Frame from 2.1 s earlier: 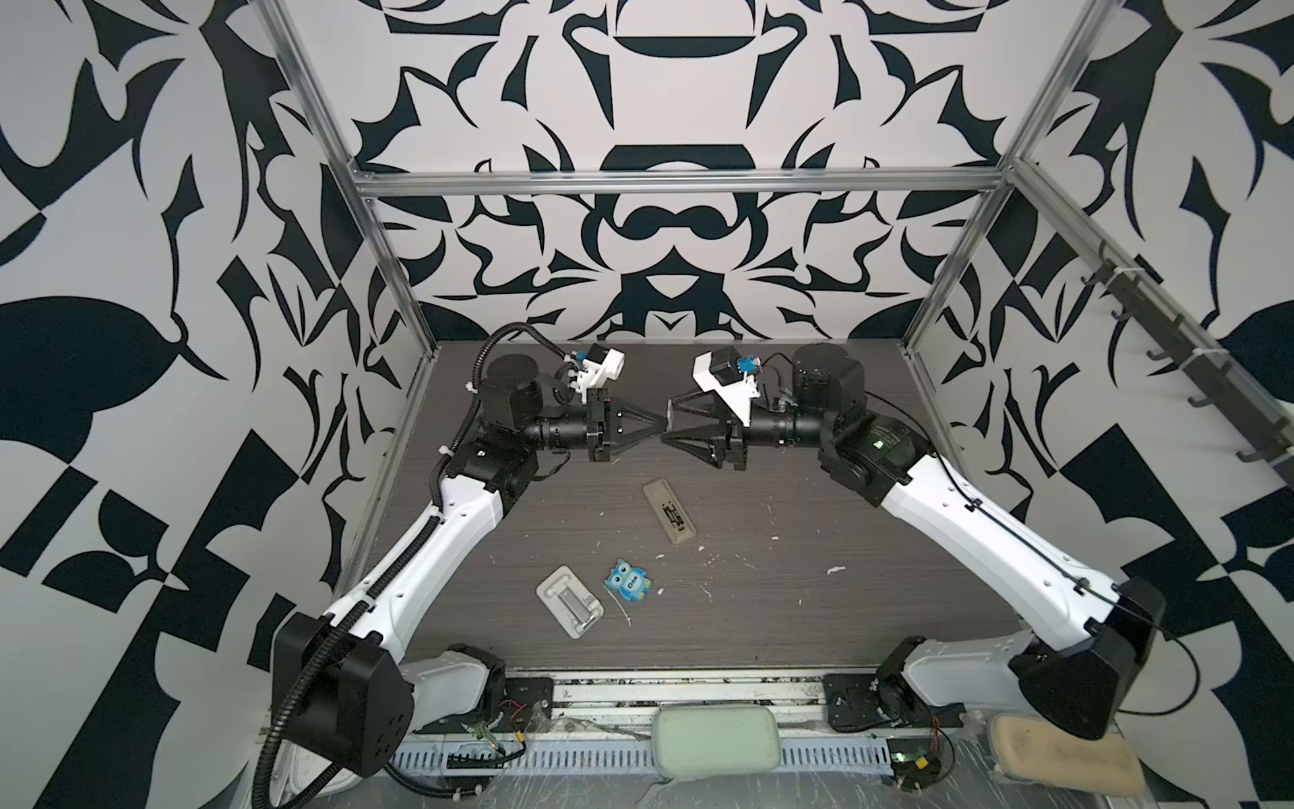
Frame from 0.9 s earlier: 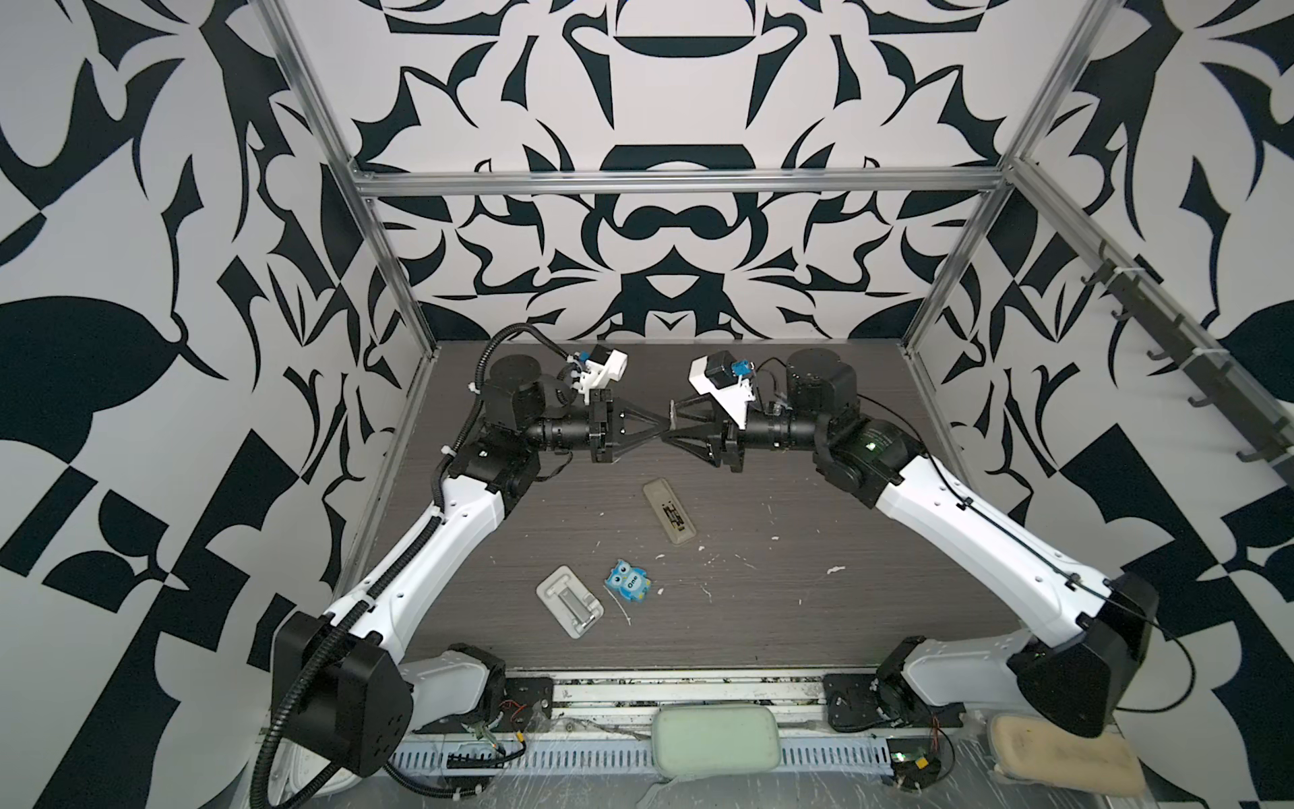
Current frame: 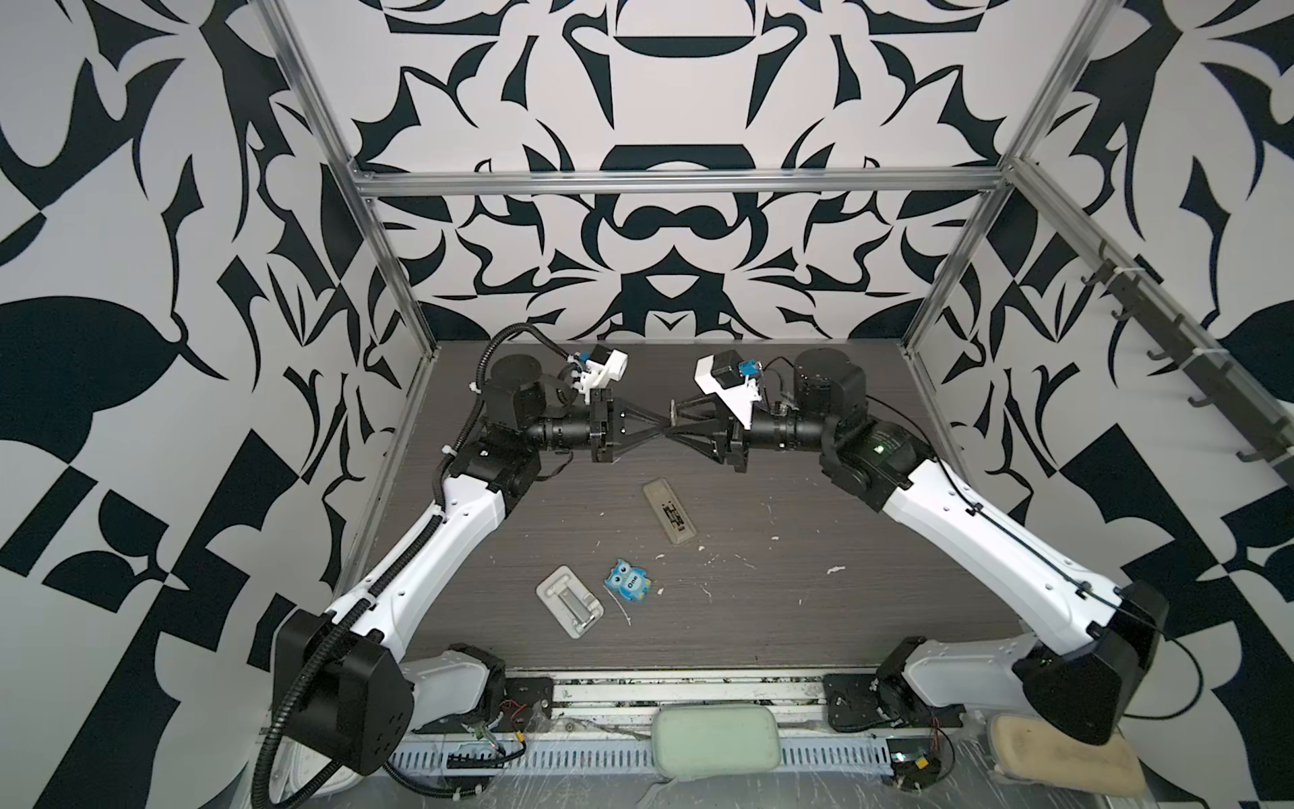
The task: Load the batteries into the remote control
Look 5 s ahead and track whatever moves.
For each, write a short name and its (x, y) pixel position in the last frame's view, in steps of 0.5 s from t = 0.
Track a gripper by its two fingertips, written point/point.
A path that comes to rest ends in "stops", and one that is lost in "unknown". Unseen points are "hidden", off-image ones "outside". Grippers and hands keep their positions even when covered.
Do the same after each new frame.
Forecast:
small beige battery cover: (671, 413) (671, 407) (683, 415) (728, 498) (718, 530) (718, 530) (718, 530) (718, 530) (711, 529) (708, 524) (709, 514)
robot's left gripper: (671, 427)/(671, 427) (671, 427)/(671, 427) (673, 427)/(673, 427) (673, 427)/(673, 427) (640, 452)/(643, 447) (625, 473)/(634, 464) (624, 478)/(635, 469) (611, 482)/(626, 471) (606, 483)/(622, 472) stops
robot's right gripper: (665, 432)/(670, 411) (666, 427)/(670, 412) (665, 432)/(671, 406) (665, 431)/(672, 404) (691, 430)/(710, 405) (718, 475)/(746, 460) (708, 512)/(742, 516) (696, 517)/(726, 535) (684, 521)/(713, 541) (685, 522)/(715, 542) (698, 513)/(730, 530)

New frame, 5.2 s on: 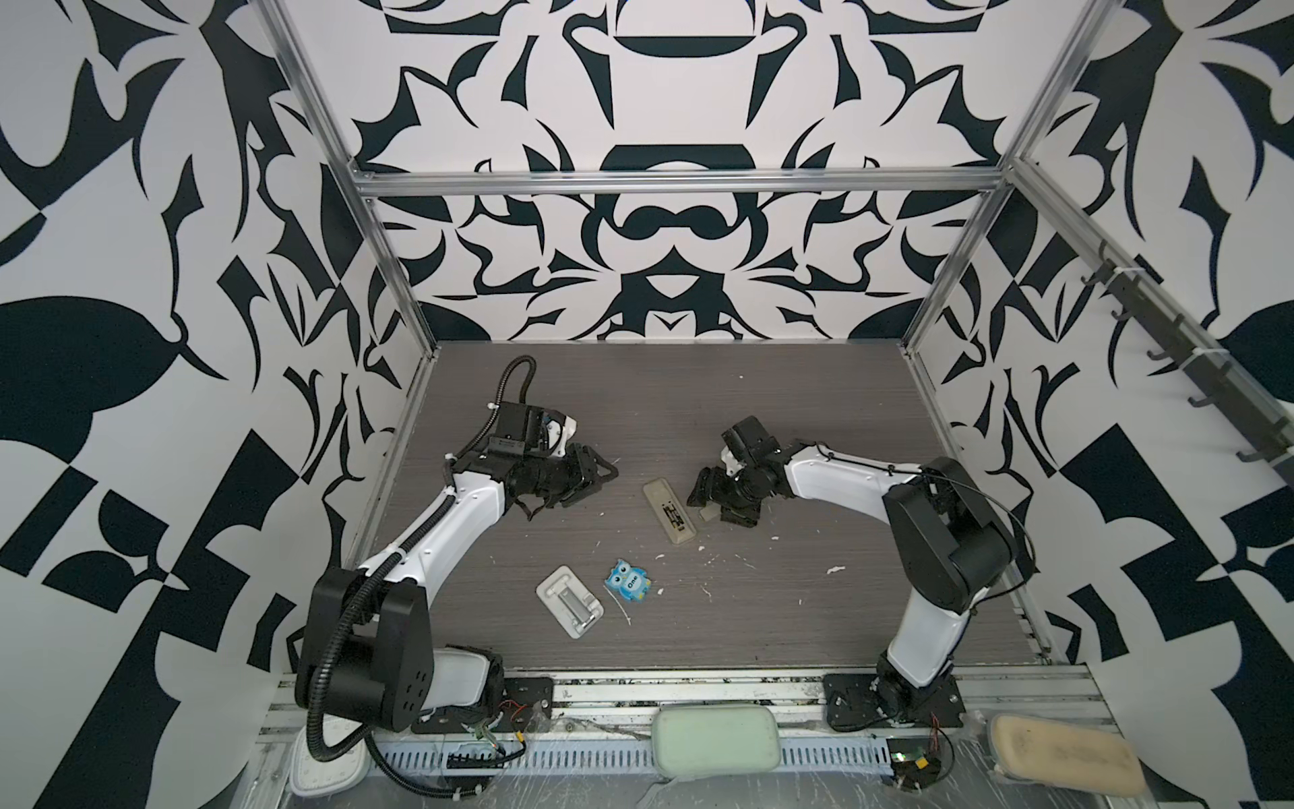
small beige battery cover: (710, 510) (701, 507) (696, 506) (698, 506) (698, 506) (696, 507) (694, 508) (693, 508) (693, 508) (685, 516) (679, 520)
robot's left gripper: (601, 485)/(617, 473) (600, 484)/(616, 472) (599, 487)/(616, 475) (598, 490)/(614, 478) (597, 490)/(613, 478) (597, 492)/(613, 479) (598, 490)/(614, 478) (599, 494)/(615, 481) (599, 495)/(616, 482) (601, 487)/(628, 465) (604, 478)/(634, 449)
robot's right gripper: (691, 503)/(723, 518) (683, 494)/(716, 501) (669, 497)/(702, 497) (680, 500)/(714, 499) (687, 506)/(719, 503) (688, 513)/(716, 507) (692, 518)/(710, 512) (694, 517)/(708, 512) (698, 516)/(709, 512) (689, 517)/(700, 512) (675, 527)/(686, 522)

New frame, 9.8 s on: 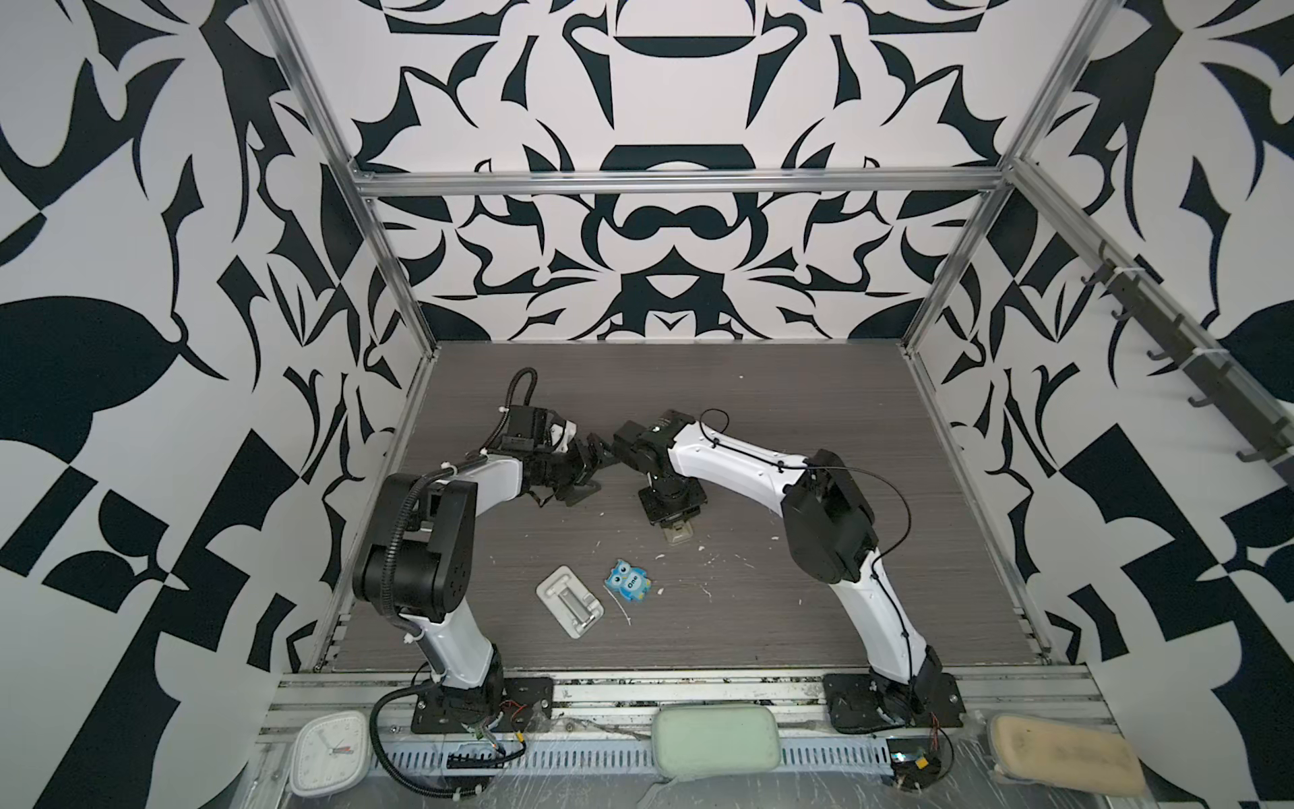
white remote control: (671, 512) (671, 512) (671, 512) (671, 512) (671, 512) (672, 511) (673, 510) (667, 503) (650, 488) (634, 464) (618, 412)
small beige battery cover: (675, 522) (675, 524) (675, 524) (675, 524) (675, 524) (676, 524) (677, 524) (671, 518) (657, 503) (641, 481) (622, 433)
robot's left gripper: (600, 484)/(623, 457) (600, 486)/(622, 458) (599, 485)/(622, 457) (596, 492)/(621, 463) (592, 490)/(619, 462) (592, 490)/(619, 461) (591, 492)/(619, 462) (586, 500)/(614, 470) (585, 498)/(612, 468) (587, 454)/(600, 429) (598, 403)/(599, 384)
robot's right gripper: (670, 526)/(683, 520) (666, 523)/(686, 515) (668, 522)/(690, 513) (677, 516)/(699, 510) (676, 522)/(698, 516) (674, 519)/(703, 512) (657, 514)/(694, 503) (665, 535)/(699, 524) (672, 534)/(695, 526) (618, 487)/(637, 481) (609, 445)/(620, 443)

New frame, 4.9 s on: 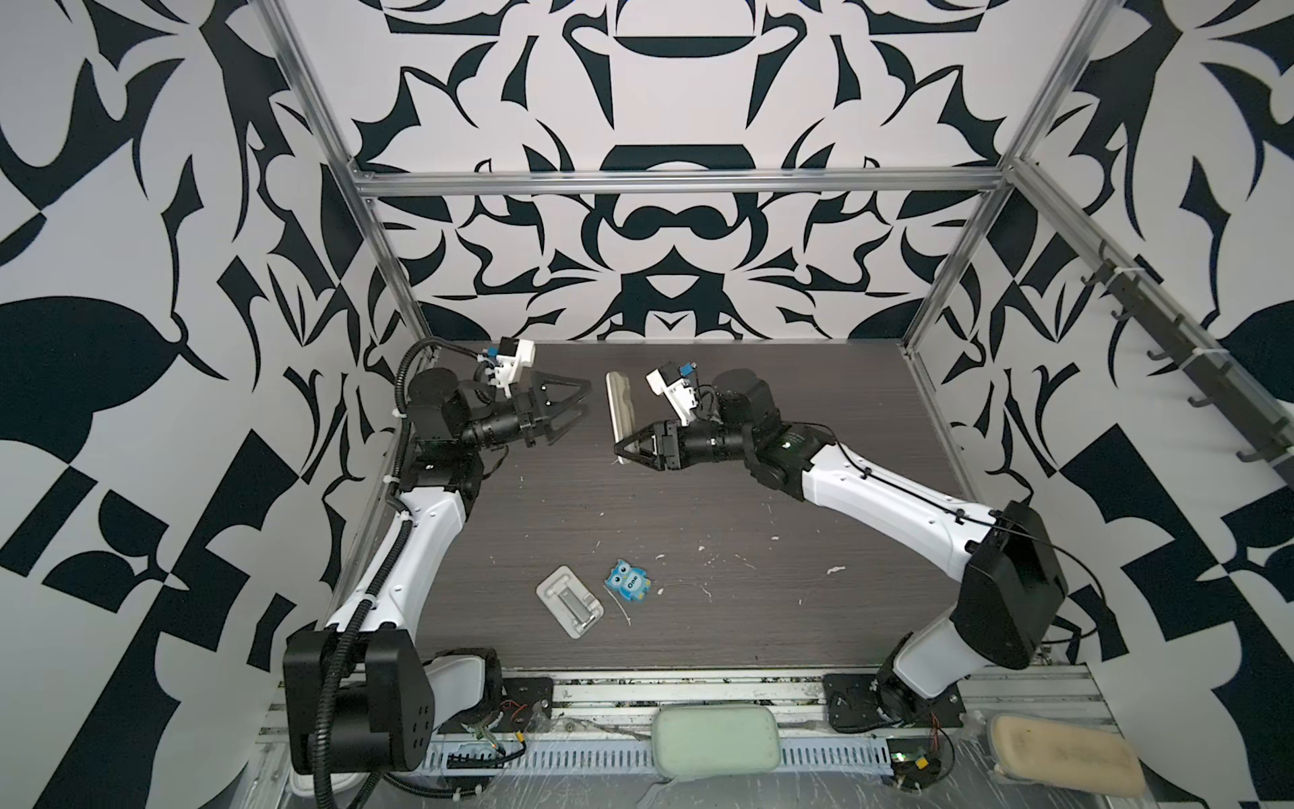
white remote control: (621, 417) (609, 394) (601, 392) (597, 389) (594, 405) (583, 447) (590, 470) (602, 483) stops
small beige battery cover: (625, 437) (609, 417) (602, 415) (599, 413) (601, 413) hidden hidden hidden hidden hidden hidden
robot's left gripper: (591, 408)/(592, 387) (604, 391)/(603, 375) (605, 394)/(606, 378) (617, 389)/(618, 382) (614, 394)/(619, 386) (574, 449)/(593, 436) (587, 483)/(611, 476) (595, 493)/(620, 489) (598, 493)/(624, 488) (591, 492)/(638, 482) (544, 483)/(594, 467)
robot's right gripper: (615, 450)/(628, 448) (597, 428)/(605, 429) (596, 426)/(600, 427) (592, 424)/(596, 426) (593, 427)/(602, 428) (659, 418)/(696, 418) (710, 445)/(759, 443) (730, 453)/(781, 451) (741, 452)/(795, 449) (764, 441)/(821, 440) (816, 454)/(875, 461)

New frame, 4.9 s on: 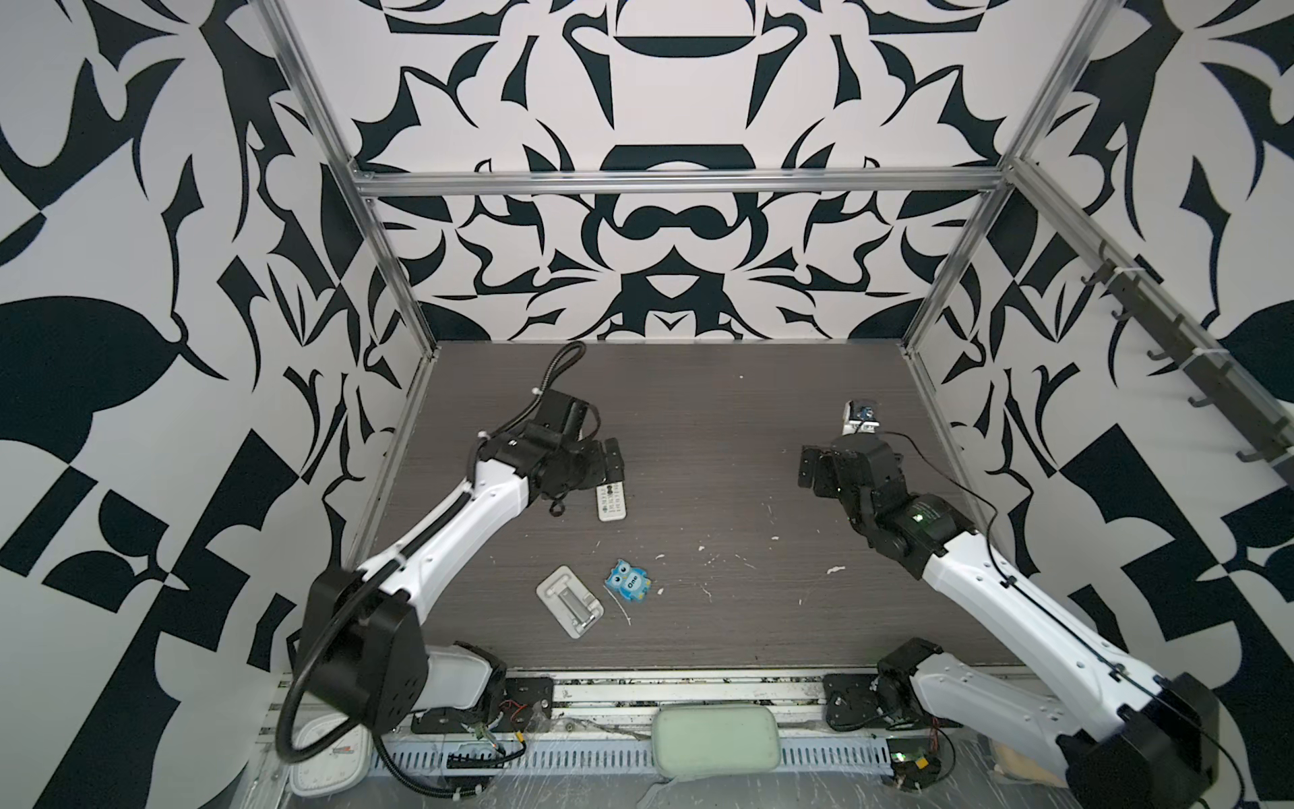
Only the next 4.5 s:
robot's left gripper: (571, 477)/(621, 464) (455, 509)/(510, 486) (447, 488)/(499, 472) (453, 473)/(503, 458) stops
robot's right gripper: (809, 450)/(869, 455) (821, 466)/(876, 469) stops

